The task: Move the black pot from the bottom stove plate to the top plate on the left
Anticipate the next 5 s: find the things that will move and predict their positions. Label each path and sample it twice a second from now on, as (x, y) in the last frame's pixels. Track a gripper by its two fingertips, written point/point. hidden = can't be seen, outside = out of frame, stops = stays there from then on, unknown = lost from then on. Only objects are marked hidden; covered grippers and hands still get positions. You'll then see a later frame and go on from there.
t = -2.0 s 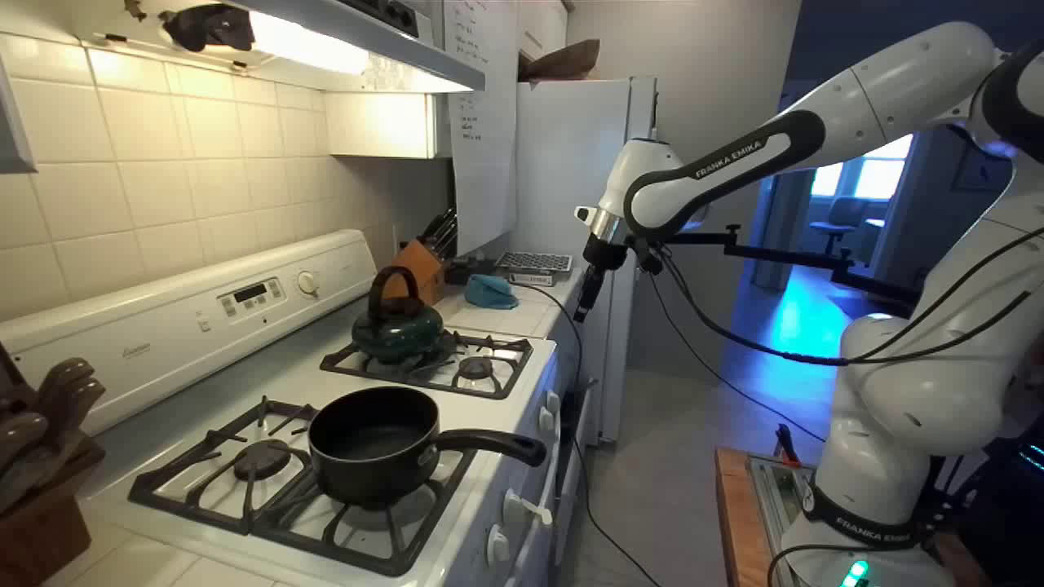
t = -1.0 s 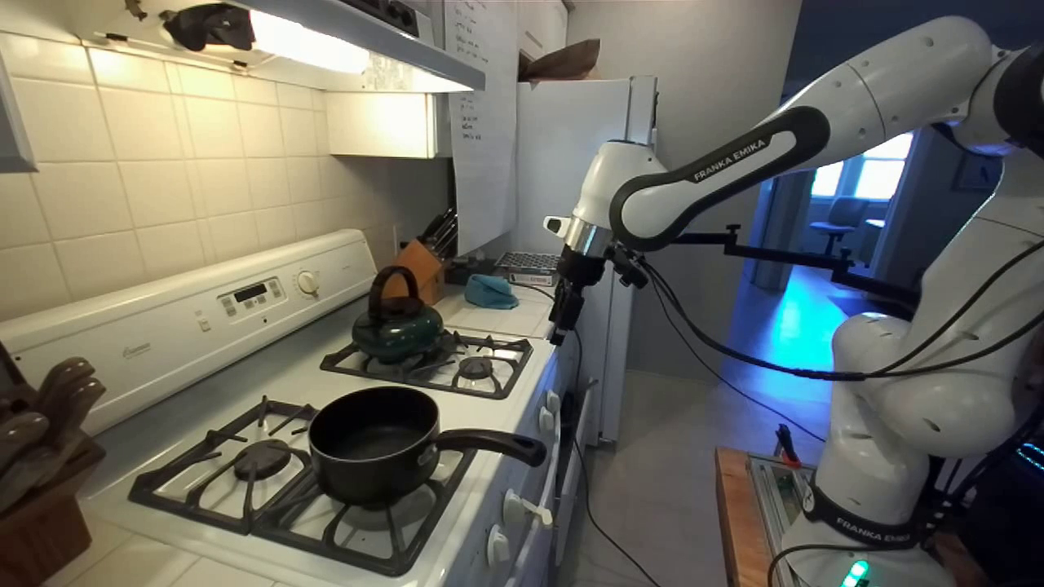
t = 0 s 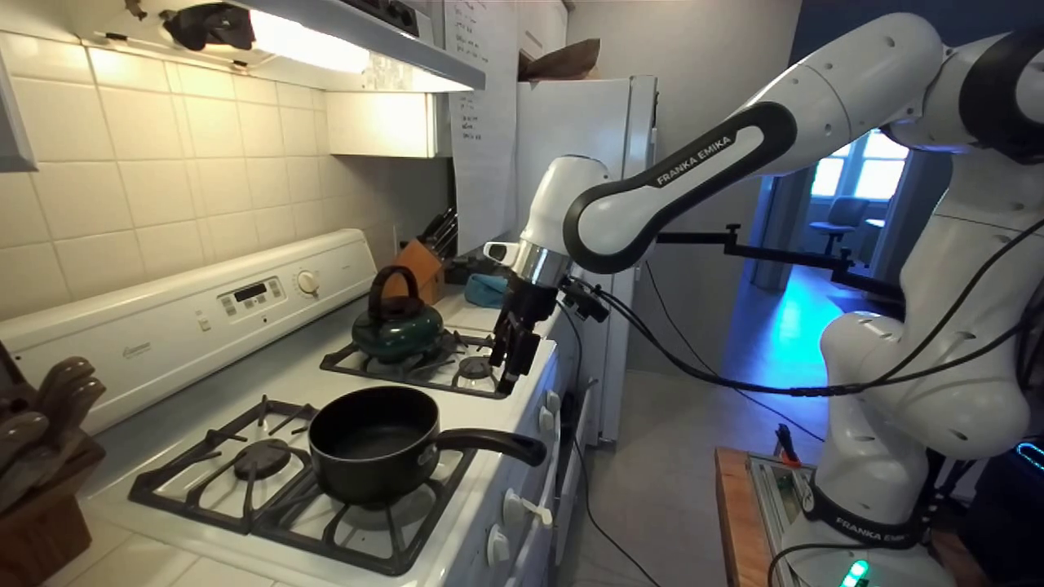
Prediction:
black pot with handle: (391, 444) (391, 444) (391, 444) (391, 444) (391, 444) (391, 444) (391, 444) (388, 446) (387, 437) (376, 423) (359, 421)
gripper: (494, 365)/(503, 391) (477, 390)/(483, 418) (458, 387)/(457, 417) (463, 397)/(455, 430) (462, 411)/(448, 444) (458, 425)/(441, 459) (446, 439)/(433, 463) (440, 446)/(433, 458) (438, 437)/(433, 449) (427, 420)/(422, 431) (408, 419)/(403, 430)

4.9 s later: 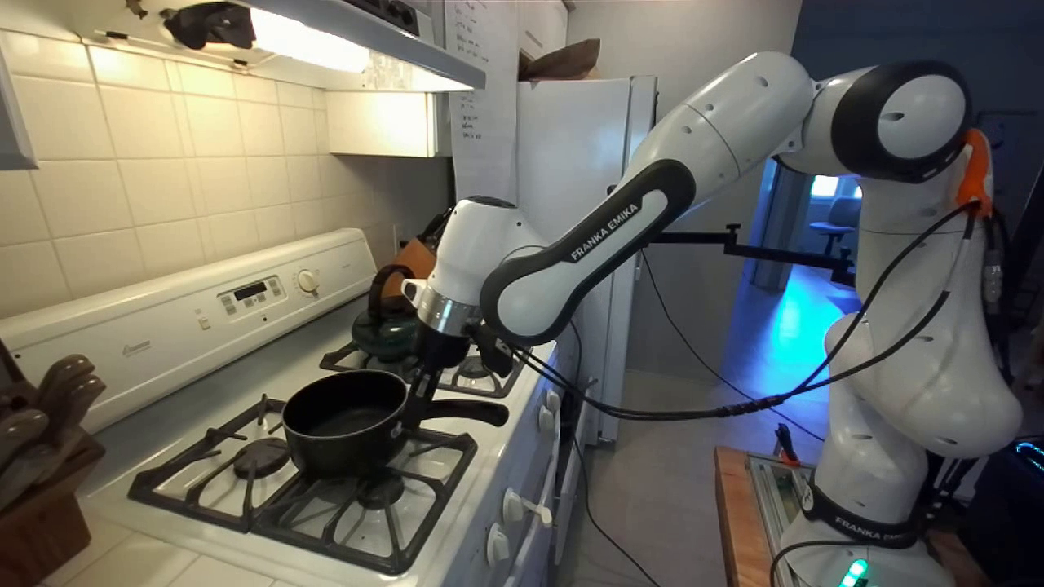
black pot with handle: (362, 421) (350, 421) (349, 421) (342, 419) (325, 419) (304, 419) (288, 419) (281, 419) stops
gripper: (413, 419)/(408, 430) (401, 417)/(396, 428) (401, 417)/(396, 428) (398, 413)/(393, 424) (378, 412)/(373, 423) (356, 413)/(350, 425) (339, 413)/(332, 424) (330, 413)/(323, 424) (325, 409)/(318, 420) (325, 411)/(318, 421) (323, 401)/(309, 421)

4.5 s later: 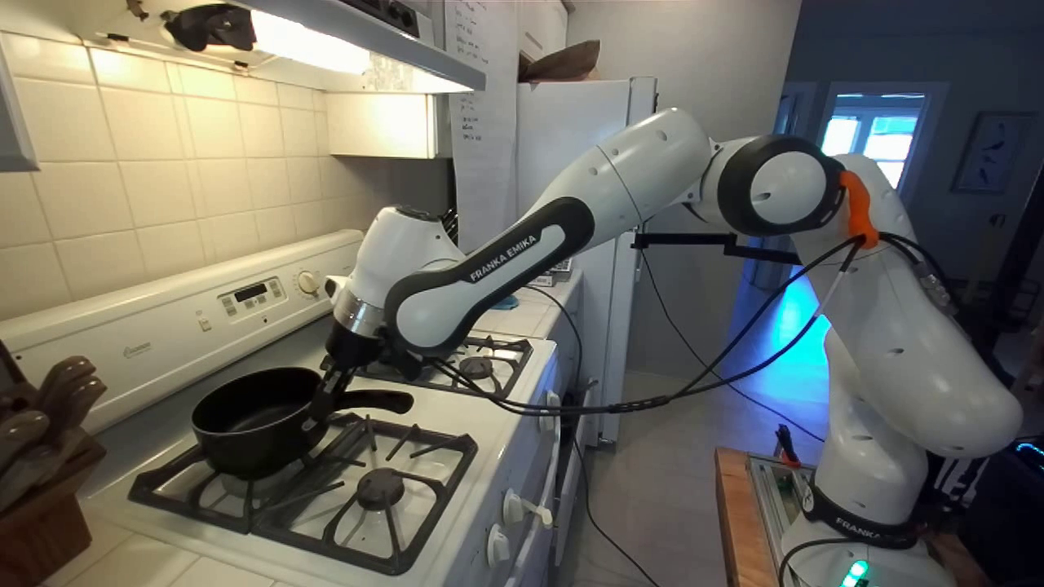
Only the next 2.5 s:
gripper: (325, 411)/(318, 422) (323, 400)/(308, 420) (321, 380)/(297, 412) (328, 368)/(299, 399) (361, 359)/(333, 390) (380, 349)/(351, 377)

